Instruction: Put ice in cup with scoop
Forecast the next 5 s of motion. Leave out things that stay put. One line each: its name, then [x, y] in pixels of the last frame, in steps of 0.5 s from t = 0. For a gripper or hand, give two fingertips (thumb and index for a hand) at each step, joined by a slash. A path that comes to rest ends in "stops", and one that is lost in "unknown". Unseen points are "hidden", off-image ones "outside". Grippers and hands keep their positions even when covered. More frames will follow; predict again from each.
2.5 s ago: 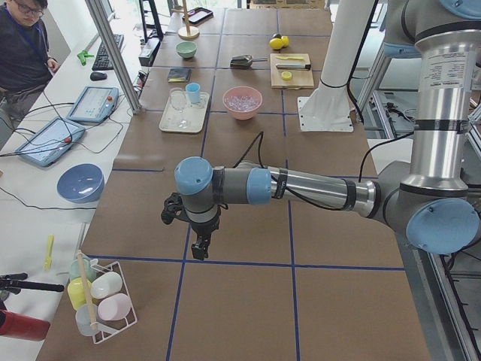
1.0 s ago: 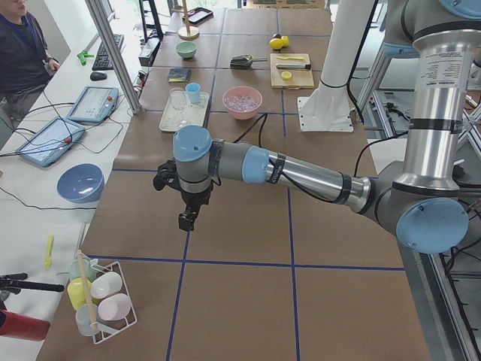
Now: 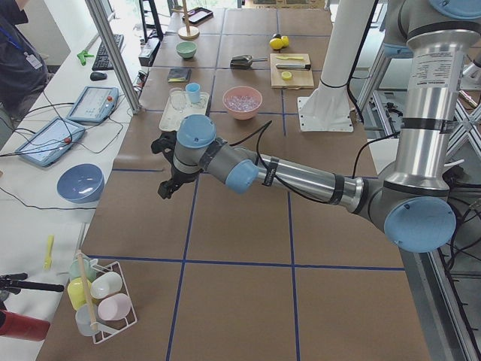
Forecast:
hand on the right: outside outside outside outside outside outside outside [7, 9]/[4, 5] [21, 26]/[21, 23] [38, 46]/[40, 45] [52, 64]/[57, 65]
robot's left gripper: [169, 194]/[191, 180] [187, 161]/[209, 154] [210, 134]/[230, 130] [227, 126]/[245, 123] [235, 124]/[252, 123] stops
robot's right gripper: [247, 7]/[245, 1] [247, 7]/[245, 1] [246, 6]/[244, 1] [245, 7]/[242, 1] [245, 12]/[242, 7] [245, 25]/[244, 21] [251, 37]/[252, 31] [258, 45]/[259, 39] [263, 60]/[264, 52] [265, 65]/[266, 58] [266, 67]/[266, 62]

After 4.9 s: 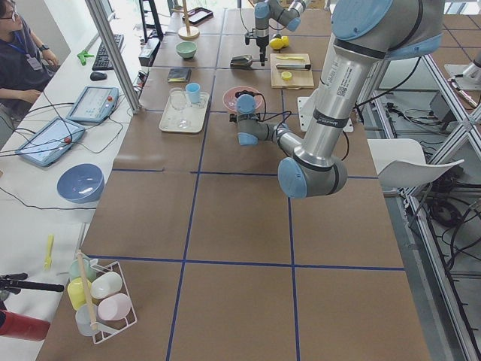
metal scoop: [245, 60] [243, 58] [240, 57] [237, 58] [237, 61] [240, 65] [246, 70] [247, 73] [249, 77] [249, 80] [250, 83]
robot's right gripper: [266, 67]/[266, 62] [266, 65]/[266, 63] [263, 60]/[263, 58] [259, 59]/[258, 57] [259, 57]/[257, 55] [265, 53]/[262, 51] [268, 53]/[265, 51] [267, 56]/[264, 54] [270, 56]/[266, 54] [271, 58]/[267, 56] [269, 62]/[266, 60]

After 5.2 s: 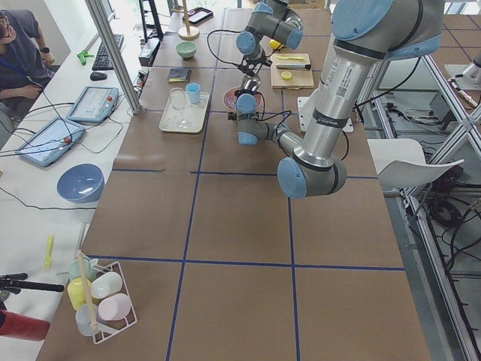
metal scoop: [250, 84] [250, 84] [249, 84] [246, 80] [241, 73] [236, 66] [227, 62] [214, 62] [209, 65] [205, 68] [204, 70]
robot's right gripper: [269, 65]/[265, 63] [266, 73]/[263, 71] [266, 74]/[263, 73] [267, 69]/[264, 68] [264, 64]/[261, 62] [260, 58]/[257, 56] [252, 53]/[250, 52] [241, 55]/[239, 53] [231, 60]/[229, 58] [228, 61]/[226, 59] [229, 58]/[226, 55]

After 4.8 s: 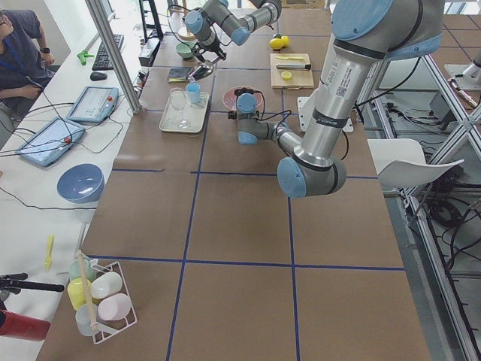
metal scoop: [203, 71] [205, 69] [207, 68] [207, 67] [207, 66] [207, 65] [208, 58] [209, 49] [209, 40] [219, 33] [228, 36]
robot's right gripper: [228, 59]/[225, 57] [230, 55]/[227, 52] [230, 51]/[227, 49] [230, 50]/[227, 48] [229, 49]/[226, 47] [228, 46]/[225, 44] [227, 45]/[224, 44] [228, 43]/[225, 41] [233, 35]/[231, 33] [244, 35]/[244, 32] [256, 38]/[256, 36]

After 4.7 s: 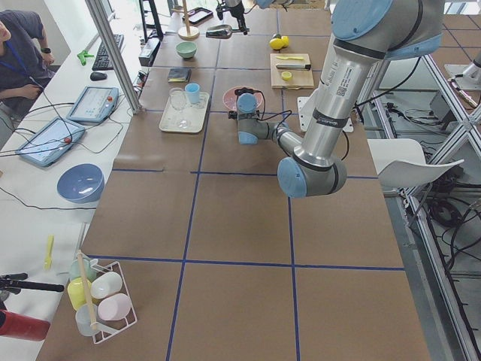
metal scoop: [222, 32] [231, 38] [240, 45] [242, 51] [244, 56] stops
robot's left gripper: [235, 117]/[251, 117] [235, 118]/[251, 117] [235, 117]/[251, 117] [235, 118]/[252, 118] [235, 118]/[252, 118] [235, 119]/[252, 118] [235, 119]/[252, 119] [235, 119]/[252, 119] [232, 120]/[249, 120] [223, 126]/[241, 126] [204, 137]/[222, 136]
robot's right gripper: [249, 36]/[249, 33] [258, 41]/[258, 38] [264, 47]/[264, 45] [268, 56]/[268, 54] [268, 64]/[268, 62] [267, 65]/[268, 61] [260, 57]/[261, 50] [246, 45]/[246, 38] [240, 27]/[238, 20] [243, 11]/[241, 5] [245, 8]/[244, 2]

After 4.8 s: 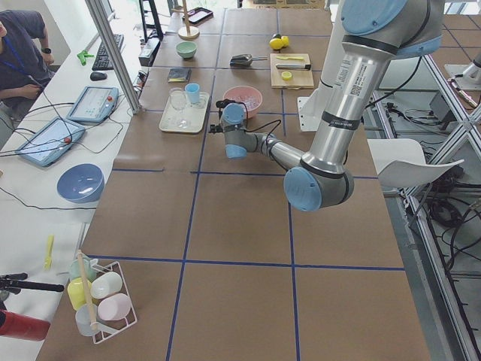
robot's left gripper: [214, 132]/[232, 131] [186, 150]/[206, 149] [159, 182]/[181, 176] [149, 221]/[169, 204] [161, 250]/[176, 225] [173, 261]/[184, 233] [179, 263]/[187, 235] stops

